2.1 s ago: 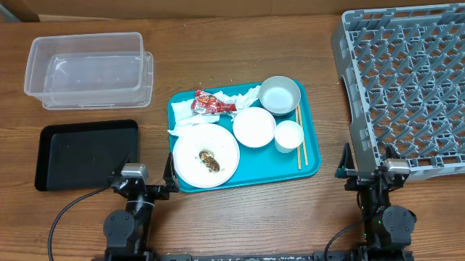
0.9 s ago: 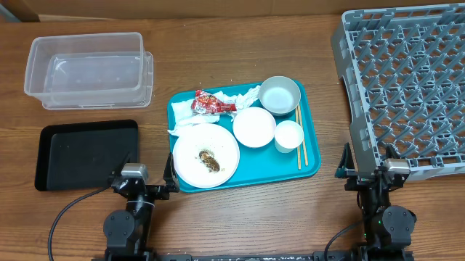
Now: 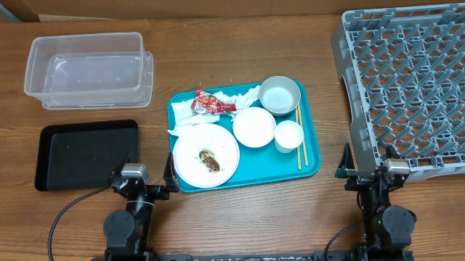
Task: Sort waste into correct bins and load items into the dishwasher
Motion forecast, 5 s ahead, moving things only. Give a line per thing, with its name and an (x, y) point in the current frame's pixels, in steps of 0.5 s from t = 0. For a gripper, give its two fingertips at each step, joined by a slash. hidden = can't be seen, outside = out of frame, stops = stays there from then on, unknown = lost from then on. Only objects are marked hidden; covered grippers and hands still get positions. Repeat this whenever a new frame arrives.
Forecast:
robot's left gripper: (133, 153)/(170, 154) (185, 164)/(205, 174) (202, 174)/(210, 203) (176, 142)/(205, 143) (183, 119)/(225, 127) (198, 97)/(233, 101) (218, 109)/(245, 107) (222, 108)/(234, 107) (224, 111)/(224, 111) (220, 86)/(220, 86) (157, 61)/(157, 61)

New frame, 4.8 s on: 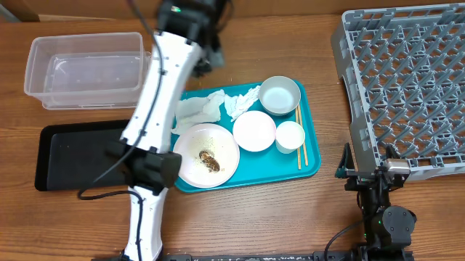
red snack wrapper: hidden (96, 62) (75, 86) stops
large white napkin: (196, 111) (196, 111) (196, 111) (196, 111) (196, 111) (196, 111) (196, 111) (196, 112) (194, 89) (160, 69) (106, 61)
robot's left gripper: (197, 67)/(197, 67) (105, 61)/(106, 60) (78, 81)/(105, 53) (170, 75)/(205, 64) (181, 107)/(216, 105) (185, 124)/(218, 122) (185, 121)/(206, 119) (196, 115)/(199, 115) (195, 91)/(195, 91) (163, 56)/(163, 56) (98, 53)/(98, 52)

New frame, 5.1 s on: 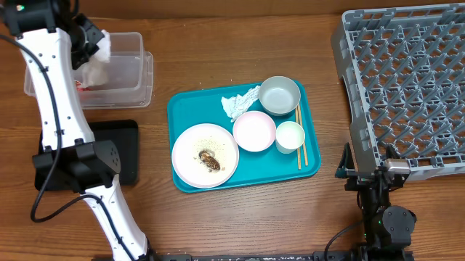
large white napkin: (95, 59) (82, 74) (91, 73) stops
small crumpled white napkin: (240, 102) (240, 102) (240, 102) (240, 102) (240, 102) (240, 102) (240, 104) (237, 106) (237, 106) (237, 107) (224, 96)
robot's left gripper: (91, 54)/(91, 53) (75, 68)/(101, 39) (143, 60)/(171, 45) (214, 87)/(233, 85) (233, 107)/(247, 106) (232, 108)/(236, 108) (232, 110)/(232, 110) (204, 80)/(208, 79) (227, 106)/(251, 103) (223, 110)/(240, 109) (225, 112)/(226, 112)

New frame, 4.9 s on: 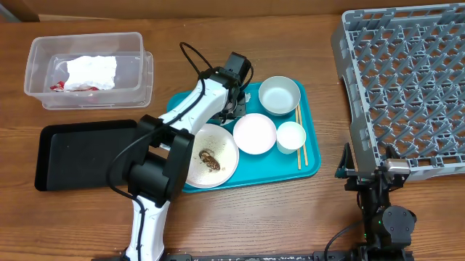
small crumpled white napkin: (233, 108) (186, 48) (137, 64) (118, 73) (118, 73) hidden (118, 73) stops
small pinkish-white bowl: (255, 133) (255, 133) (255, 133) (255, 133) (255, 133) (255, 133) (255, 133) (255, 133) (255, 133) (254, 129) (252, 113)
robot's left gripper: (228, 113)/(228, 113) (173, 51)/(174, 51) (84, 57)/(93, 49) (106, 65)/(115, 57) (175, 69)/(186, 62) (152, 97)/(171, 91) (195, 156)/(215, 156) (244, 177)/(255, 178) (262, 167)/(262, 167) (250, 155)/(250, 155) (237, 136)/(237, 136)

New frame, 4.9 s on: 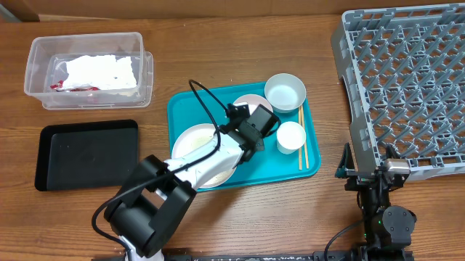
large white plate: (206, 155) (206, 155) (205, 155) (205, 154) (204, 153) (204, 153) (204, 154) (203, 155) (201, 152) (189, 144) (162, 131)
brown food scrap: hidden (209, 161) (209, 160) (208, 159) (208, 158) (208, 158) (208, 158) hidden (200, 157) hidden hidden
white rice grains: (207, 152) (207, 152) (207, 151) (207, 150) (206, 149) (206, 149) (206, 150) (205, 152) (203, 149) (191, 142) (164, 130)
robot's left gripper: (241, 137)/(241, 137) (240, 122)/(240, 122) (238, 162)/(253, 161) (234, 171)/(246, 171) (238, 161)/(253, 162) (232, 163)/(245, 164) (233, 163)/(242, 164) (233, 164)/(233, 164) (234, 157)/(234, 157) (226, 150)/(226, 150) (194, 126)/(194, 126)

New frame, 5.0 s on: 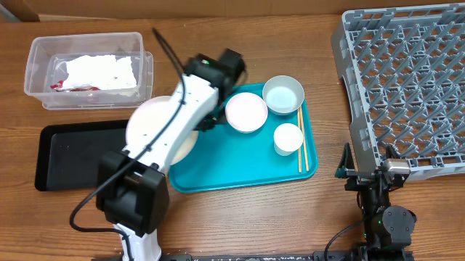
large white plate: (162, 131) (131, 135) (128, 139) (124, 137) (104, 132) (88, 126) (92, 125) (130, 128) (175, 131) (200, 144) (214, 157)
brown food scrap: hidden hidden (118, 156) (115, 154) (103, 158) (99, 159) (98, 159) hidden hidden hidden (98, 159)
white rice grains: (164, 130) (133, 138) (124, 148) (115, 149) (108, 151) stops
robot's left gripper: (194, 126)/(194, 126) (162, 119)/(162, 119) (154, 118)/(154, 118) (133, 111)/(133, 111) (98, 107)/(98, 107) (71, 108)/(71, 108) (77, 109)/(77, 109) (92, 106)/(92, 106) (187, 123)/(187, 123) (253, 154)/(253, 154) (244, 162)/(246, 162)

